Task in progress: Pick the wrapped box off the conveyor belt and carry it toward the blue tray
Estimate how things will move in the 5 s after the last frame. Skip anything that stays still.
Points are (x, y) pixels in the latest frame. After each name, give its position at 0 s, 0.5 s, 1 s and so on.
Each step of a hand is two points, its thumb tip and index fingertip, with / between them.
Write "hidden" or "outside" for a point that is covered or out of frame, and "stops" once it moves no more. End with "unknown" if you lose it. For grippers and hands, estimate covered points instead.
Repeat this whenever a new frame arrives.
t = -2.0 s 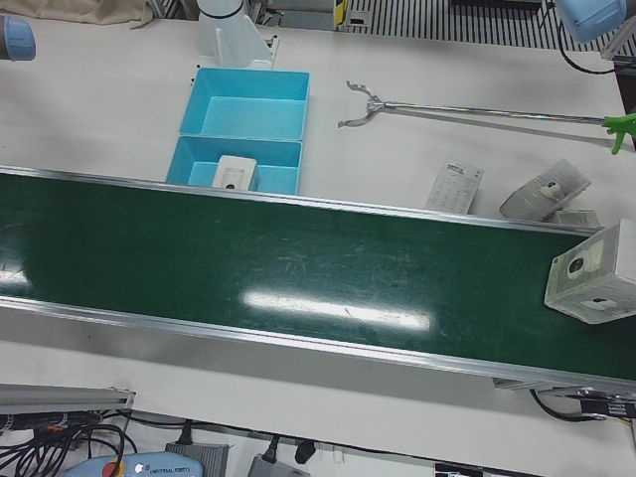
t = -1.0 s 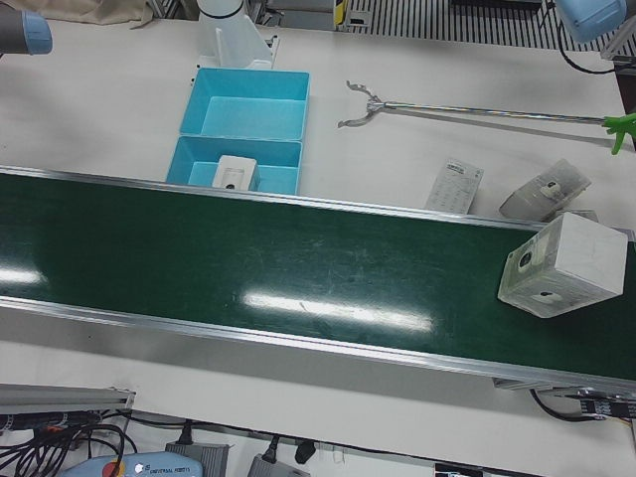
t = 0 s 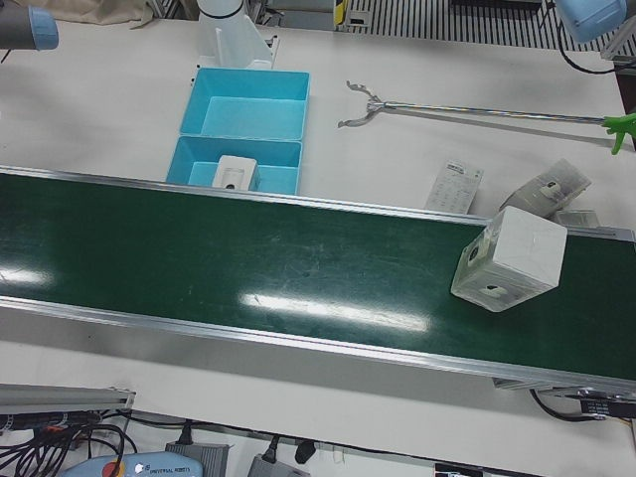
large plastic-wrapped white box: (510, 259) (483, 256) (457, 253) (431, 251) (406, 248) (380, 245) (355, 242) (329, 239) (302, 236) (275, 233) (251, 230)
flat white box with printed text: (454, 189) (454, 189) (454, 189) (454, 189) (454, 189) (455, 190) (456, 191) (486, 199) (545, 213) (605, 227) (613, 229)
black and white robot hand: outside outside outside outside outside outside (38, 127)/(3, 223) (46, 131)/(11, 223) (61, 138)/(28, 224) (77, 145)/(45, 224) (85, 150)/(55, 229)

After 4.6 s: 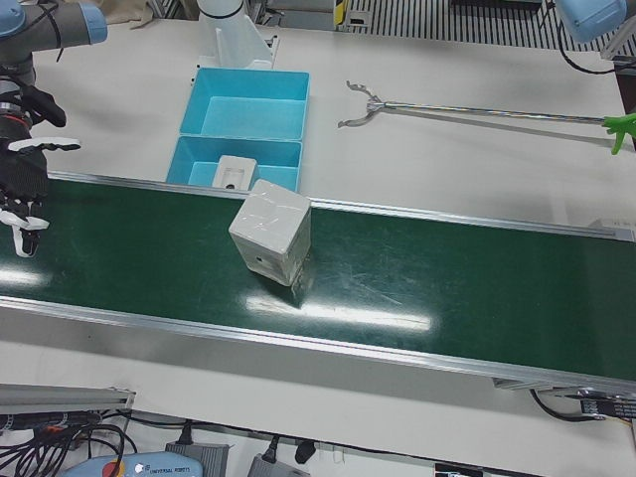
large plastic-wrapped white box: (271, 233) (247, 230) (223, 227) (199, 224) (174, 222) (151, 219) (128, 216) (110, 212) (104, 205) (94, 162) (106, 125)
black and white robot hand: (79, 146)/(48, 225) (86, 150)/(56, 230) (92, 154)/(65, 235) (98, 159)/(73, 240) (105, 162)/(78, 244) (115, 163)/(87, 246) (126, 165)/(97, 247) (131, 168)/(104, 246) (124, 176)/(105, 237) (102, 133)/(87, 192) (107, 98)/(96, 155)

